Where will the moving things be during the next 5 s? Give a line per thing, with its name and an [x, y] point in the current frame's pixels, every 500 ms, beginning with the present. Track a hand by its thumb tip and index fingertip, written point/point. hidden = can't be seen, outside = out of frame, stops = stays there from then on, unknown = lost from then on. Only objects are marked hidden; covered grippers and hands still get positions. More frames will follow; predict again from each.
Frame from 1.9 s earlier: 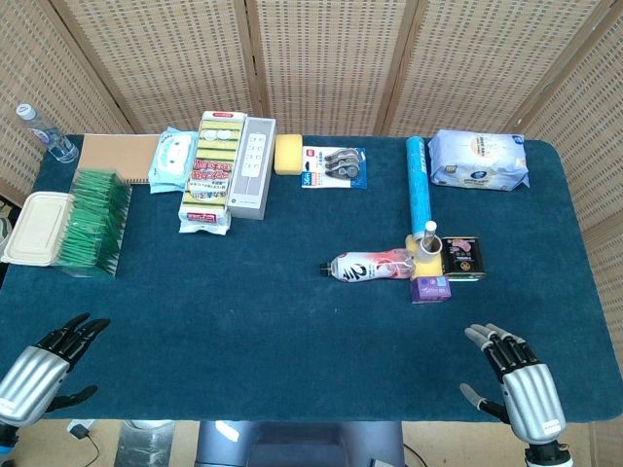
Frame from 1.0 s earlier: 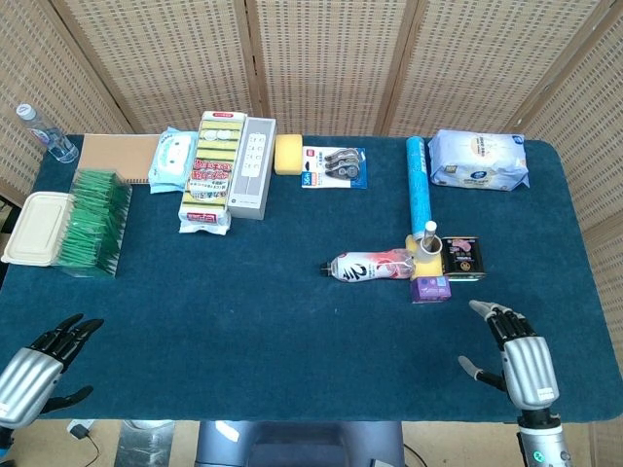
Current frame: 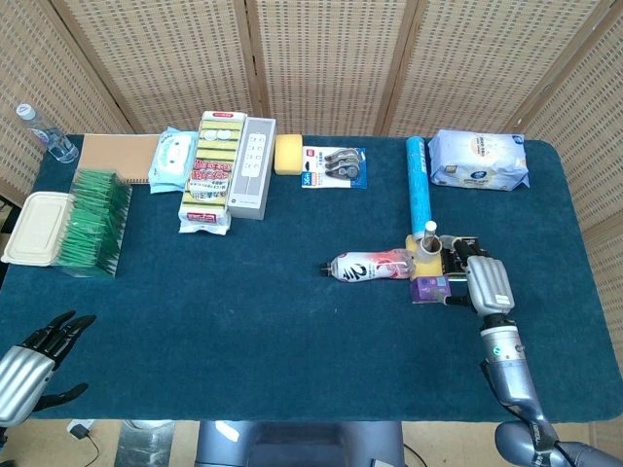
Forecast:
clear test tube with white cap: [427, 239] [427, 239] [420, 239] [425, 236] [424, 242] [423, 242] [426, 242] [425, 241] [428, 241] [437, 240] [454, 248]
right hand: [432, 291]/[440, 237] [422, 280]/[435, 228] [412, 272]/[422, 223] [417, 260]/[421, 212] [416, 258]/[419, 227] [416, 255]/[420, 232] [418, 249]/[424, 229] [418, 246]/[425, 227] [421, 245]/[430, 227] [431, 245]/[442, 230] [444, 255]/[460, 243]

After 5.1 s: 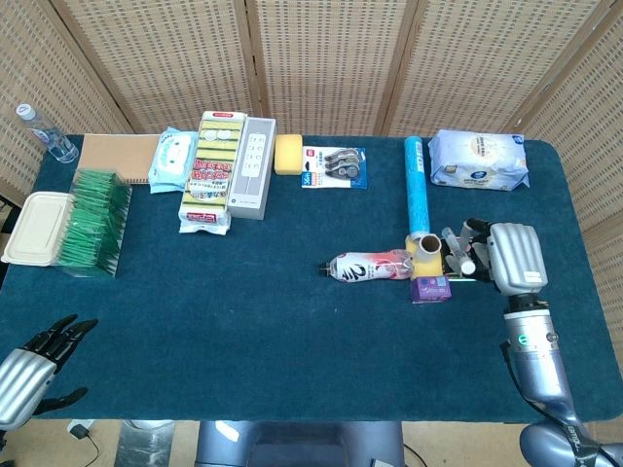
clear test tube with white cap: [458, 250] [472, 309] [477, 323] [473, 323] [490, 327] [469, 350] [469, 351] [465, 353] [469, 348] [464, 348] [454, 357]
left hand: [88, 389]/[97, 320] [87, 395]/[97, 327] [90, 399]/[102, 332] [88, 398]/[99, 330] [88, 398]/[99, 330] [87, 397]/[99, 330] [88, 397]/[99, 330] [85, 396]/[97, 329] stops
right hand: [447, 257]/[463, 246] [460, 315]/[479, 305] [465, 331]/[486, 321] [461, 331]/[482, 322] [476, 334]/[496, 327] [455, 355]/[472, 350] [455, 351]/[472, 349] [451, 349]/[466, 352] [455, 343]/[470, 349] [449, 343]/[462, 351] [438, 352]/[452, 357]

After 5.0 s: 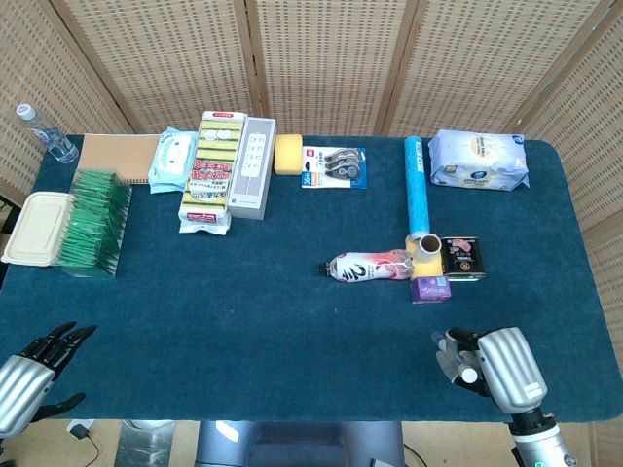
clear test tube with white cap: [454, 357] [466, 330] [463, 295] [440, 269] [426, 255] [424, 247] [427, 245] [426, 244] [423, 242] [422, 242] [425, 233]
left hand: [85, 394]/[95, 326] [86, 393]/[95, 327] [88, 395]/[98, 327] [87, 392]/[98, 325] [87, 389]/[96, 320] [88, 386]/[98, 316] [89, 382]/[99, 313] [88, 380]/[96, 311] [87, 378]/[94, 308] [88, 378]/[95, 309] [91, 381]/[100, 313]
right hand: [438, 352]/[452, 357] [451, 325]/[465, 331] [448, 287]/[461, 293] [425, 260]/[436, 266] [413, 246]/[423, 249] [413, 240]/[422, 241] [416, 239]/[426, 238] [414, 238]/[423, 238] [411, 236]/[421, 233] [409, 237]/[412, 221] [425, 243]/[427, 202]

